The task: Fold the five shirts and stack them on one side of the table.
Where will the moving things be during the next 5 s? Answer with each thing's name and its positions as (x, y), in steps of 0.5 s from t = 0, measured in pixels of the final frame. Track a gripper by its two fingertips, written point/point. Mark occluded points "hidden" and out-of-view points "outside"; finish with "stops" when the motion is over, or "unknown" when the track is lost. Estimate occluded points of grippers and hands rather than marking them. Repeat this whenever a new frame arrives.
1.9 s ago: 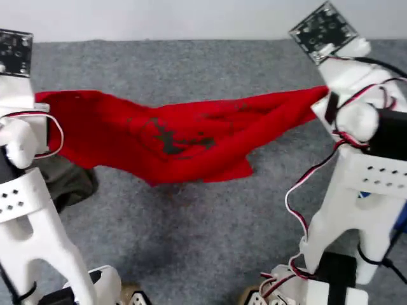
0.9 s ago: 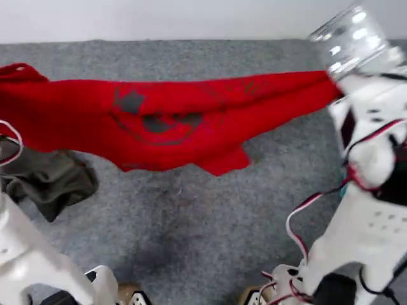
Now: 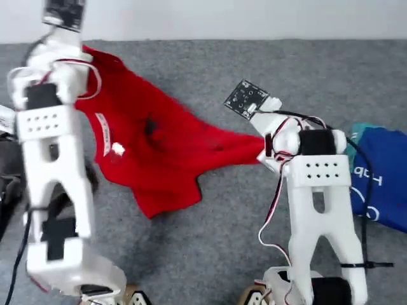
red printed T-shirt: (156, 140) (175, 141) (179, 140) (179, 140) (179, 140) (179, 140) (179, 140) (184, 130) (138, 148) (91, 167) (68, 176)
left gripper: (77, 79)/(72, 78) (111, 73)/(95, 67) (116, 77)/(96, 71) (139, 121)/(119, 110) (166, 191)/(147, 176) (162, 217)/(146, 201) (156, 214)/(152, 210) (148, 182)/(144, 178) (98, 141)/(93, 137) (48, 101)/(43, 95) (24, 63)/(14, 52)
right gripper: (273, 150)/(277, 146) (296, 147)/(300, 144) (301, 147)/(305, 143) (299, 155)/(303, 152) (298, 158)/(302, 154) (298, 158)/(302, 154) (298, 158)/(302, 154) (303, 151)/(312, 146) (318, 139)/(326, 135) (332, 127)/(340, 124) (336, 129)/(344, 128)

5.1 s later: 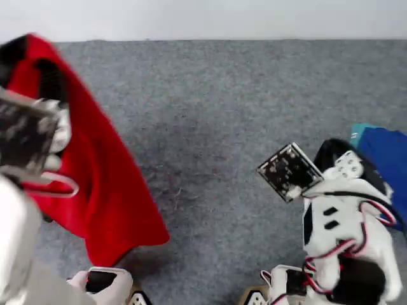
red printed T-shirt: (83, 172) (95, 179) (107, 186) (111, 190) (111, 192) (114, 190) (120, 187) stops
left gripper: (41, 57)/(27, 41) (43, 86)/(33, 76) (45, 114)/(39, 110) (46, 128)/(41, 126) (46, 132)/(41, 130) stops
right gripper: (328, 142)/(336, 140) (274, 172)/(286, 164) (221, 202)/(235, 189) (177, 219)/(192, 206) (145, 225)/(158, 217) (170, 202)/(177, 198) (192, 179)/(204, 174) (175, 179)/(189, 170) (157, 190)/(171, 179) (163, 196)/(173, 188) (172, 187)/(177, 183)

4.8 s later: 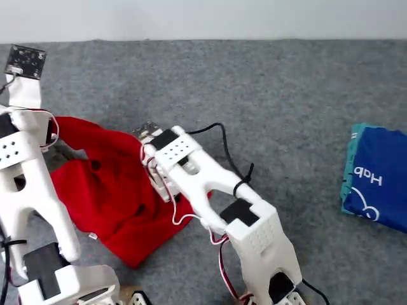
red printed T-shirt: (122, 186) (122, 184) (132, 164) (157, 117) (170, 133) (170, 169) (188, 173) (181, 179) (177, 179) stops
left gripper: (46, 132)/(41, 131) (46, 132)/(41, 131) (31, 108)/(26, 106) (22, 52)/(16, 49) outside outside (92, 80)/(88, 76) (104, 74)/(100, 70) (116, 84)/(112, 80) (119, 107)/(115, 103) (119, 122)/(115, 118)
right gripper: (171, 199)/(176, 194) (173, 170)/(178, 166) (224, 127)/(229, 123) (316, 61)/(324, 58) (360, 80)/(369, 78) (382, 113)/(398, 106) (339, 127)/(347, 121) (321, 130)/(326, 127) (295, 119)/(305, 114) (251, 124)/(265, 118) (233, 144)/(248, 138)

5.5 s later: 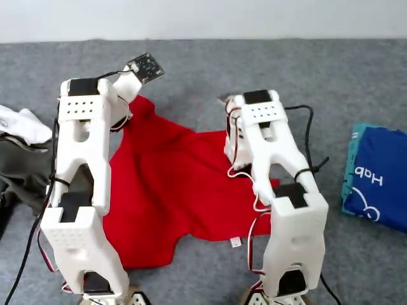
red printed T-shirt: (177, 184) (177, 184) (177, 184) (177, 184) (179, 180) (187, 158) (187, 157) (187, 156) (190, 167) (190, 182) (188, 190)
left gripper: (120, 127)/(116, 123) (120, 127)/(116, 124) (120, 128)/(116, 124) (120, 128)/(116, 124) (116, 111)/(113, 107) (114, 74)/(110, 70) (113, 79)/(109, 76) (113, 85)/(109, 81) (116, 121)/(112, 117) (116, 180)/(113, 176) (116, 222)/(113, 218)
right gripper: (239, 166)/(254, 160) (237, 144)/(252, 139) (235, 133)/(249, 128) (235, 133)/(240, 131) (246, 114)/(251, 112) (272, 79)/(277, 78) (273, 81)/(279, 79) (275, 83)/(280, 81) (280, 90)/(285, 88) (281, 133)/(286, 131) (285, 169)/(290, 167)

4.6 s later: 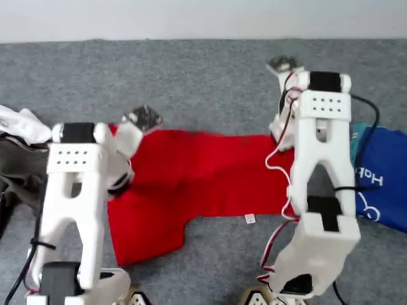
red printed T-shirt: (189, 186) (188, 191) (189, 193) stops
left gripper: (116, 193)/(113, 189) (116, 229)/(113, 225) (121, 242)/(112, 234) (127, 240)/(107, 227) (118, 183)/(97, 176) (134, 170)/(116, 162) (116, 165)/(109, 161) (113, 156)/(98, 150) (97, 155)/(80, 150) (81, 159)/(65, 155) (69, 162)/(53, 158)
right gripper: (281, 144)/(286, 142) (286, 175)/(291, 173) (290, 187)/(295, 186) (290, 188)/(298, 186) (282, 168)/(300, 161) (270, 163)/(288, 158) (276, 145)/(293, 140) (272, 142)/(290, 137) (266, 143)/(283, 139) (268, 153)/(285, 148) (277, 165)/(293, 160)

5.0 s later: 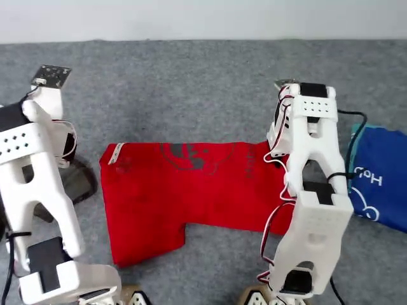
left gripper: (69, 162)/(53, 158) (73, 170)/(58, 166) stops
right gripper: (277, 165)/(293, 160) (275, 170)/(291, 164) (274, 172)/(290, 167) (275, 170)/(289, 166) (276, 169)/(288, 165) (279, 169)/(288, 165) (281, 170)/(289, 166) (281, 173)/(288, 170) (281, 173)/(288, 170) (282, 169)/(289, 166) (282, 168)/(289, 165)

